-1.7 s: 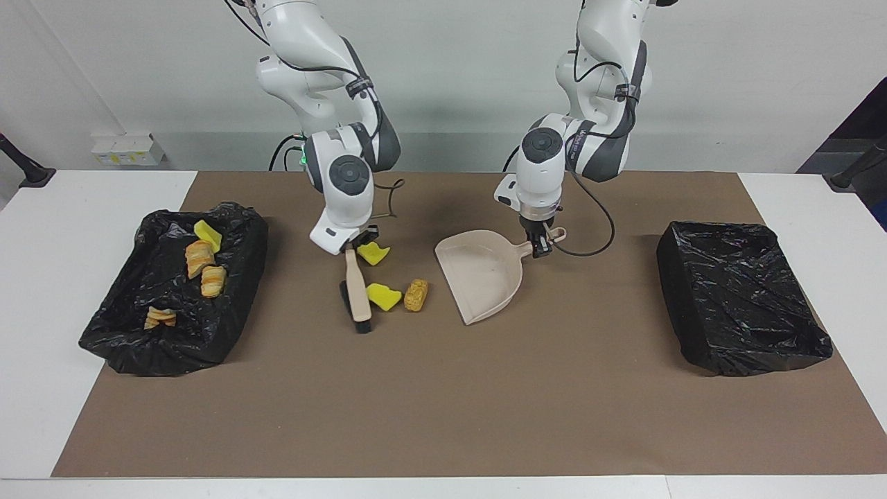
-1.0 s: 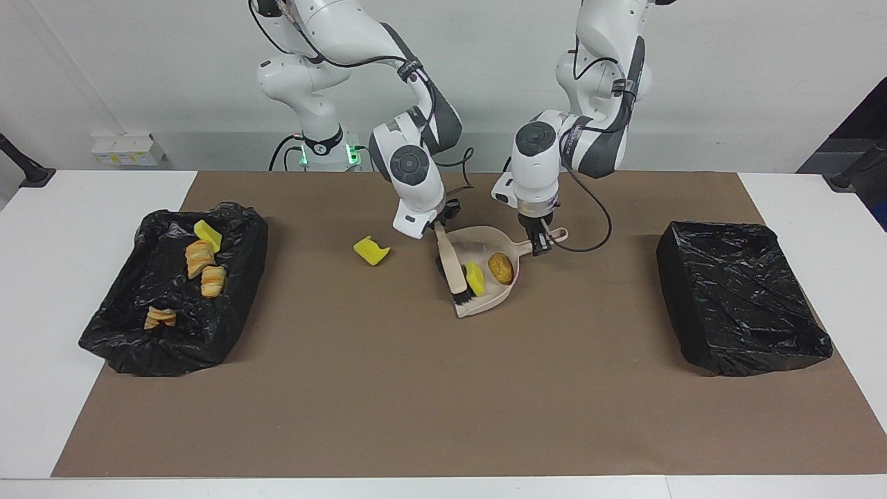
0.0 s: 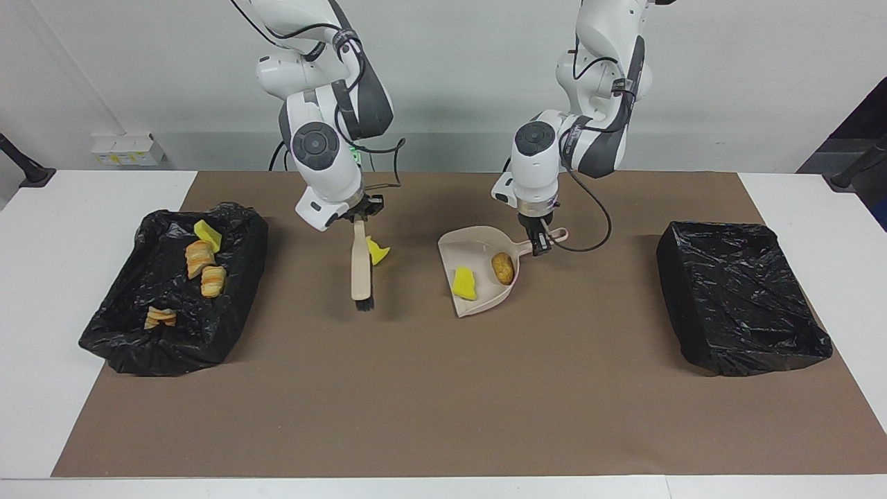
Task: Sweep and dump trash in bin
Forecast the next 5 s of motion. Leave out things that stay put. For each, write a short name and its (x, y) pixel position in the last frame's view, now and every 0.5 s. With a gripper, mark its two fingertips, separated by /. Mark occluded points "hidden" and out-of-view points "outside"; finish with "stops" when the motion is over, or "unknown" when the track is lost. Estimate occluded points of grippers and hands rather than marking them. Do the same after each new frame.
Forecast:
beige hand brush: (362, 266) (345, 242) (343, 226) (385, 238) (429, 247) (437, 250) (426, 249) stops
beige dustpan: (482, 266) (482, 266) (482, 266) (482, 266) (482, 266) (482, 266) (482, 266) (482, 266) (483, 265) (496, 264) (569, 252)
yellow sponge piece: (463, 283) (463, 283) (463, 283) (463, 283) (467, 284) (474, 286) (474, 286) (474, 286) (475, 284) (487, 283) (563, 272)
yellow sponge piece: (371, 251) (371, 251) (380, 252) (414, 257) (454, 257) (478, 249) (478, 249) (478, 249) (479, 249) (492, 247) (562, 235)
brown bread roll: (503, 268) (503, 268) (503, 268) (503, 268) (503, 268) (503, 268) (503, 268) (503, 268) (504, 266) (516, 265) (592, 253)
robot's left gripper: (532, 245)/(536, 255) (532, 245)/(536, 255) (532, 245)/(536, 254) (532, 244)/(536, 254) (532, 244)/(536, 254) (532, 244)/(536, 254) (532, 244)/(536, 254) (532, 244)/(536, 254) (533, 244)/(537, 254) (542, 244)/(546, 254) (605, 237)/(610, 247)
robot's right gripper: (354, 220)/(364, 219) (350, 198)/(360, 201) (355, 183)/(363, 186) (384, 200)/(392, 203) (429, 209)/(438, 209) (435, 207)/(444, 205) (407, 211)/(417, 209) stops

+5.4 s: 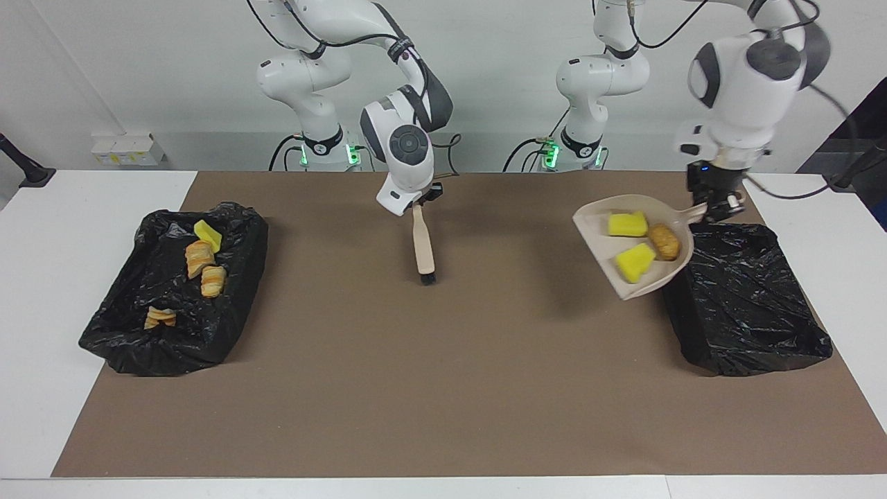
beige hand brush: (423, 245) (457, 232) (467, 228) (467, 225) stops
beige dustpan: (636, 241) (748, 222) (818, 207) (823, 214) (820, 218) (817, 217) (807, 223) (821, 211) (830, 203) (835, 193) (831, 188)
yellow sponge piece: (635, 262) (757, 242) (825, 223) (810, 233) (801, 238) (792, 239) (748, 276) stops
yellow sponge piece: (626, 223) (730, 205) (797, 192) (789, 198) (780, 201) (777, 199) (765, 209) (770, 205) (763, 211) (757, 233) (758, 248)
brown bread roll: (664, 241) (777, 217) (851, 199) (834, 211) (819, 219) (810, 219) (726, 247) (717, 246) stops
robot's left gripper: (695, 212)/(704, 223) (798, 182)/(813, 190) (875, 161)/outside (885, 165)/outside (883, 169)/outside (881, 168)/outside (866, 166)/(880, 175) (874, 149)/outside outside outside outside
robot's right gripper: (411, 205)/(420, 204) (448, 196)/(456, 196) (457, 192)/(466, 191) (451, 186)/(483, 182) (414, 191)/(454, 185) (302, 222)/(348, 214) (234, 219)/(284, 217) (210, 190)/(258, 190) stops

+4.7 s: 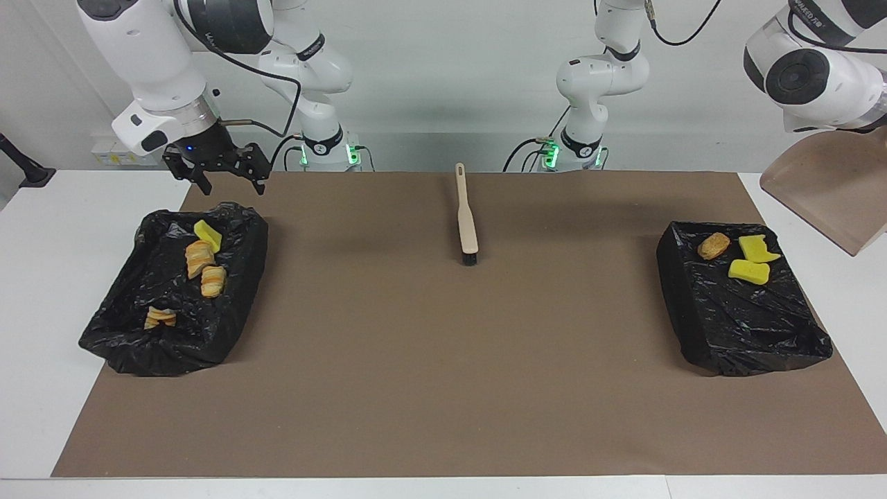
beige dustpan: (837, 187) (826, 188) (766, 221) (696, 260) (612, 299) (535, 330) (493, 333) (486, 334) stops
robot's left gripper: outside outside (816, 148)/(832, 156) (731, 191)/(748, 197) (611, 236)/(627, 239) (514, 271)/(528, 270) (471, 276)/(484, 275) (464, 279)/(476, 278) (453, 279)/(484, 277) (488, 281)/(529, 279) (587, 259)/(634, 257)

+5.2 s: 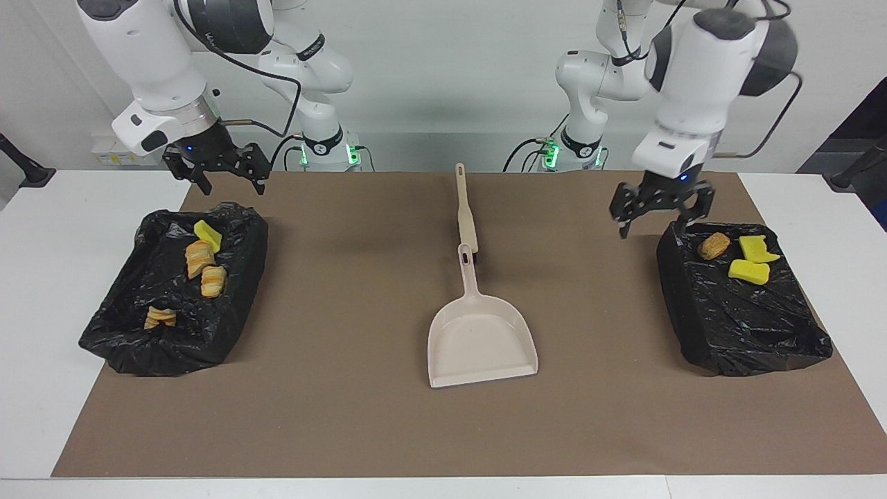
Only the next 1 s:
robot's left gripper: (625, 236)/(675, 235) (698, 169)/(752, 172) (735, 157)/(788, 161)

